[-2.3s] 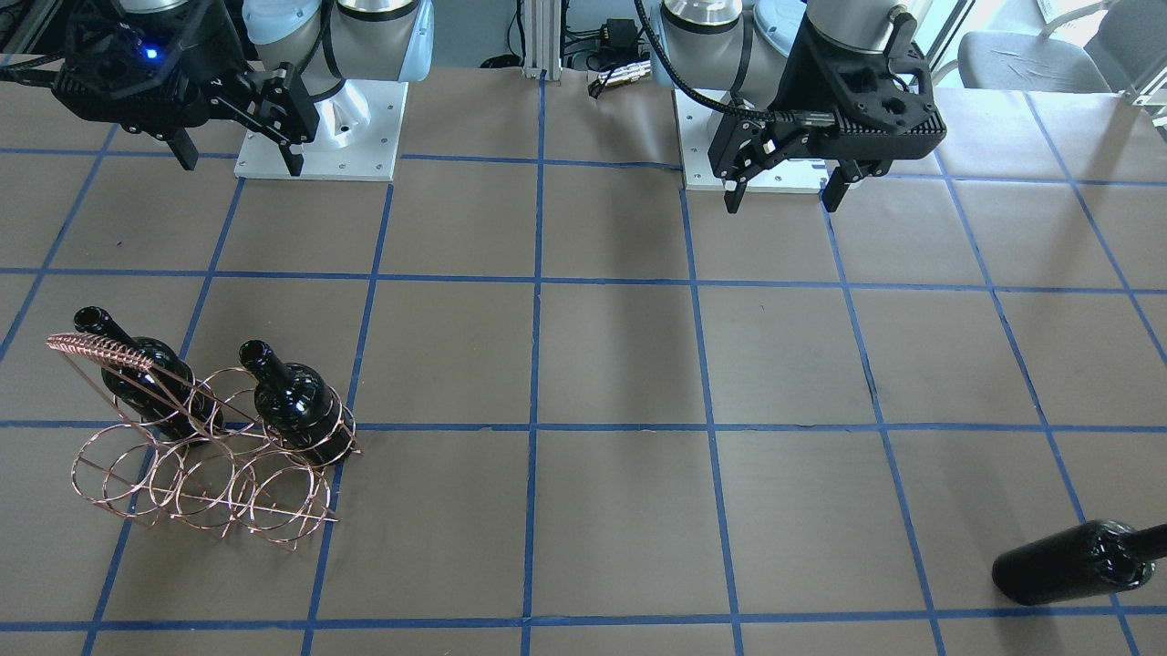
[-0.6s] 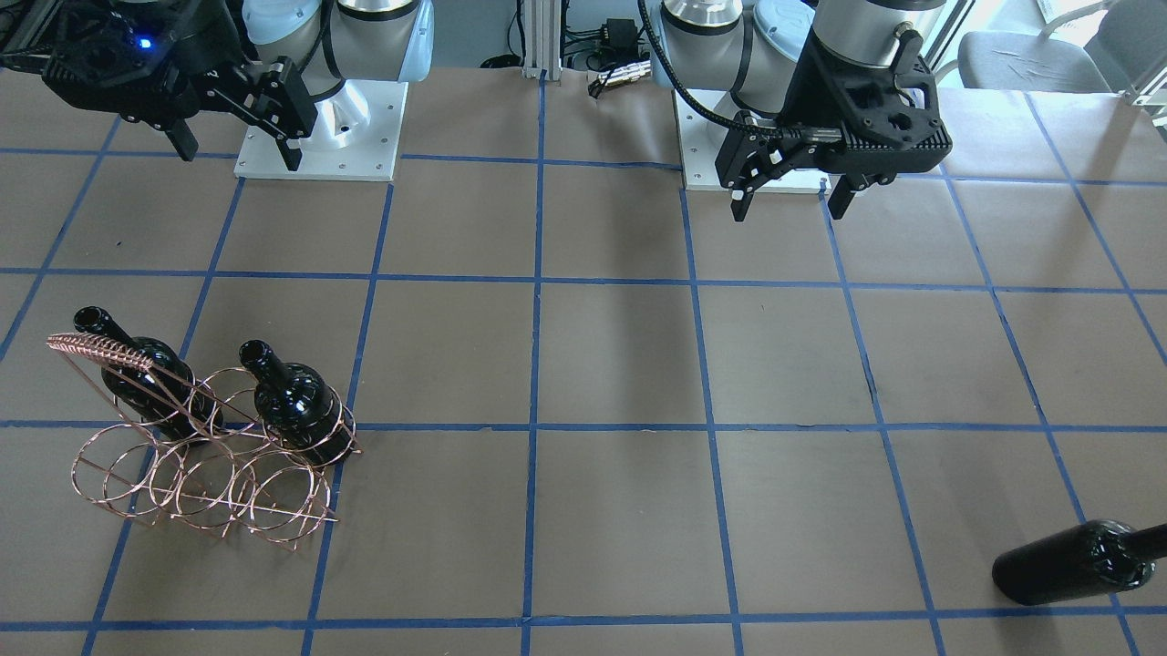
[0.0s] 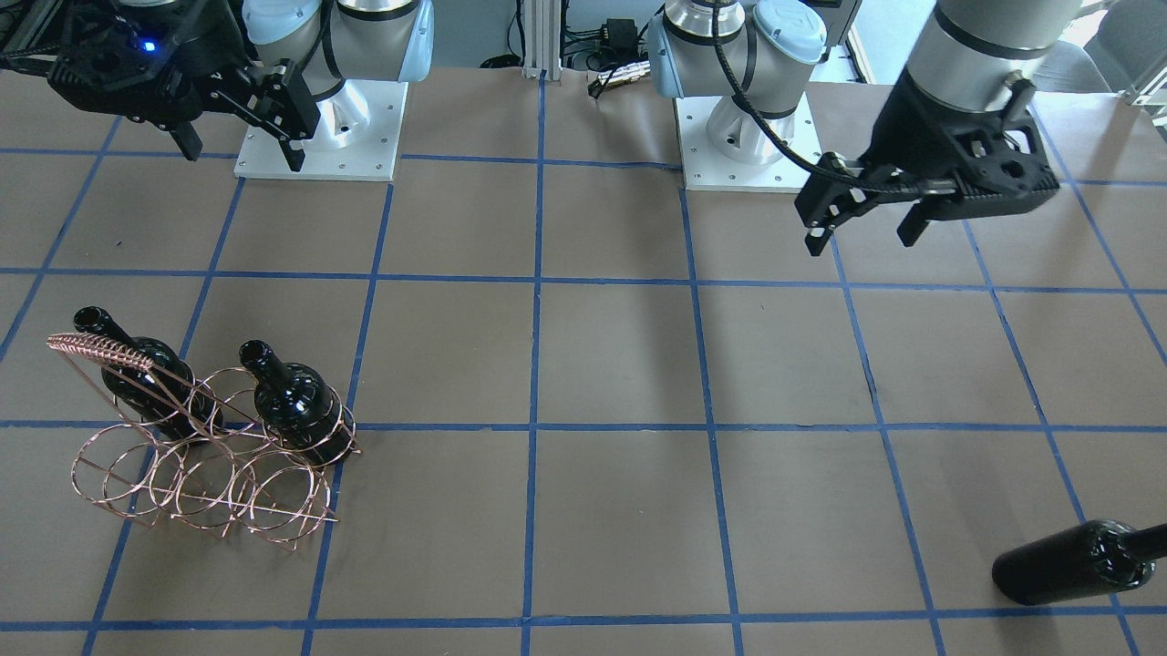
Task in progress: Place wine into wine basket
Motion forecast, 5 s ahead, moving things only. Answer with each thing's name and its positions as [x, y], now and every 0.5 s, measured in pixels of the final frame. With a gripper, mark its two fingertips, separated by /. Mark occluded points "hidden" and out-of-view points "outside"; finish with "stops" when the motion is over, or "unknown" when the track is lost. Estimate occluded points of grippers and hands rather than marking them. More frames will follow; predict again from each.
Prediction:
dark wine bottle: [1081, 561] [1081, 561] [1081, 561] [1081, 561] [1081, 561] [1081, 561] [1081, 561] [1081, 560] [1057, 554] [993, 542] [862, 493]
robot's left gripper: [906, 242]/[821, 251] [1093, 291]/[1007, 301] outside/[1119, 404] outside/[1133, 504] outside/[1121, 542] outside/[1122, 548] outside/[1129, 546] outside/[1131, 542] outside/[1144, 537] [1121, 522]/[1092, 526] [922, 468]/[893, 471]

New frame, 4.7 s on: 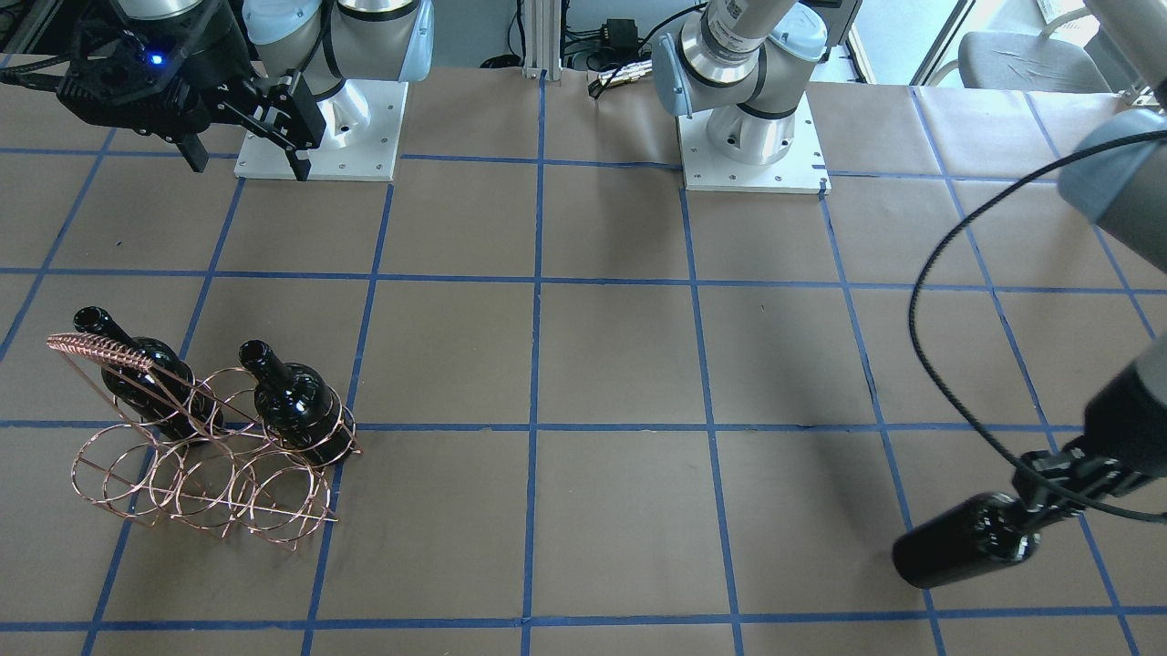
dark wine bottle: [974, 538] [817, 475] [691, 420] [655, 396] [650, 382] [645, 368] stops
robot's left gripper: [1056, 511]/[1027, 515] [871, 445]/[841, 448] [723, 384]/[695, 387] [668, 352]/[640, 354] [678, 339]/[651, 341] [673, 341]/[646, 344] [696, 307]/[629, 313] [803, 287]/[717, 299] [953, 296]/[869, 314] [986, 269]/[903, 292] [996, 253]/[914, 278]
robot's right gripper: [299, 180]/[202, 170] [299, 179]/[202, 170] [299, 178]/[201, 169] [302, 178]/[206, 169] [303, 177]/[208, 168] [303, 177]/[208, 168] [305, 178]/[211, 169] [340, 182]/[247, 171] [508, 225]/[421, 216] [637, 242]/[555, 234] [670, 275]/[592, 266]

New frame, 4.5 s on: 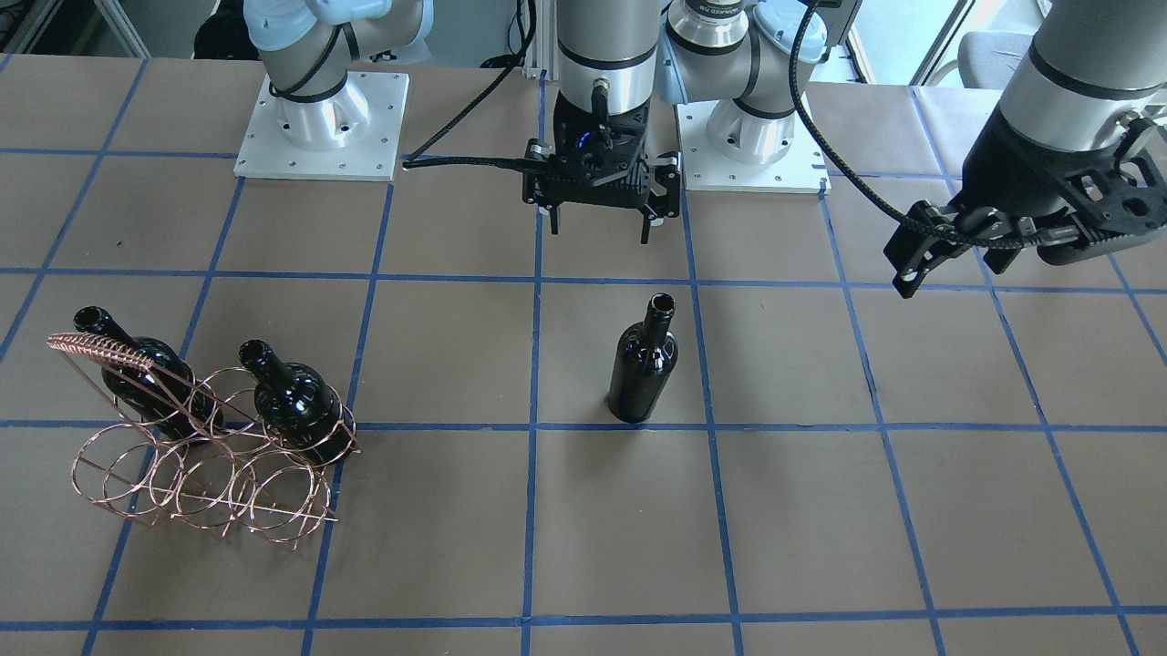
dark wine bottle: [644, 363] [644, 363] [644, 363] [644, 363] [644, 363] [644, 363] [642, 363] [580, 341] [503, 313] [425, 285] [314, 295]
robot's left gripper: [987, 268]/[903, 291] [997, 253]/[914, 277] [1008, 249]/[926, 274] [1010, 248]/[928, 273] [1010, 248]/[928, 273] [1009, 249]/[927, 274] [1008, 249]/[927, 274] [1007, 248]/[926, 273] [990, 251]/[908, 274] [931, 257]/[844, 274] [847, 253]/[760, 264]
robot's right gripper: [639, 243]/[557, 234] [671, 276]/[592, 267] [682, 309]/[605, 300] [685, 329]/[611, 321] [679, 340]/[614, 332] [672, 341]/[623, 336] [668, 340]/[628, 336] [660, 335]/[632, 332] [623, 308]/[594, 304] [428, 243]/[395, 239] [215, 181]/[178, 177]

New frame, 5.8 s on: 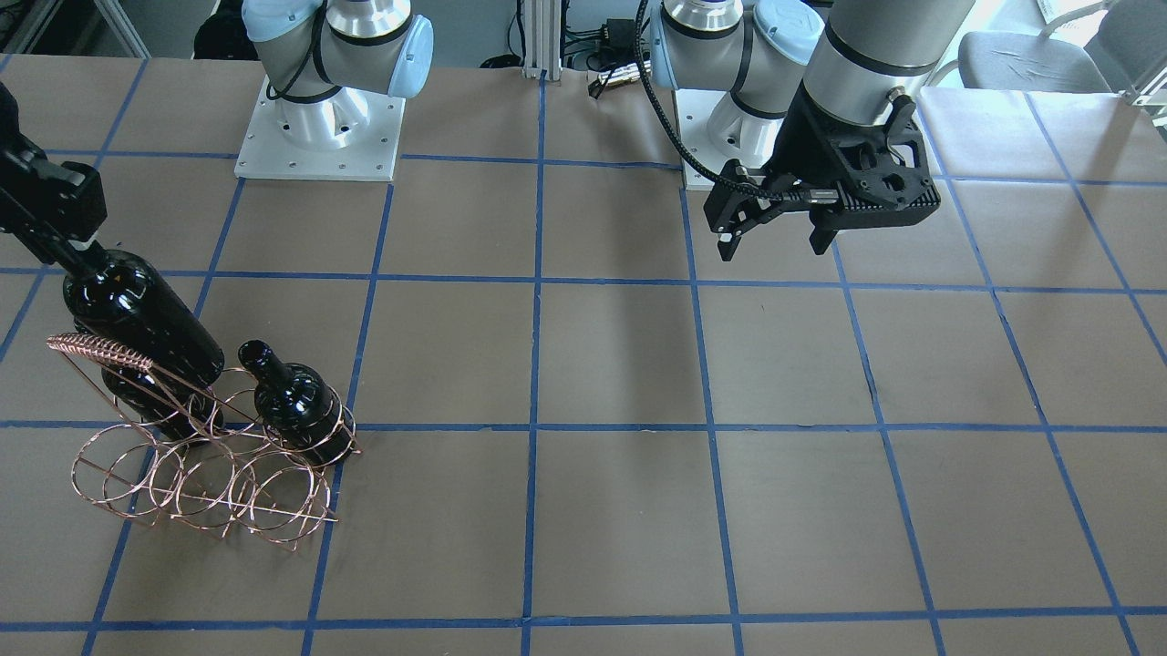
dark wine bottle: [139, 313] [155, 335] [172, 356] [185, 371] [194, 377] [204, 383] [210, 387] stops
robot's left gripper: [810, 248]/[727, 254] [810, 241]/[725, 243] [824, 233]/[736, 228] stops
robot's right gripper: [84, 266]/[48, 259] [108, 314]/[74, 308] [119, 333]/[85, 327] [134, 337]/[100, 331] [142, 342]/[109, 337] [154, 358]/[121, 353] [175, 369]/[145, 365] [180, 372]/[150, 367] [183, 373]/[152, 367] [191, 318]/[107, 299] [341, 226]/[252, 209]

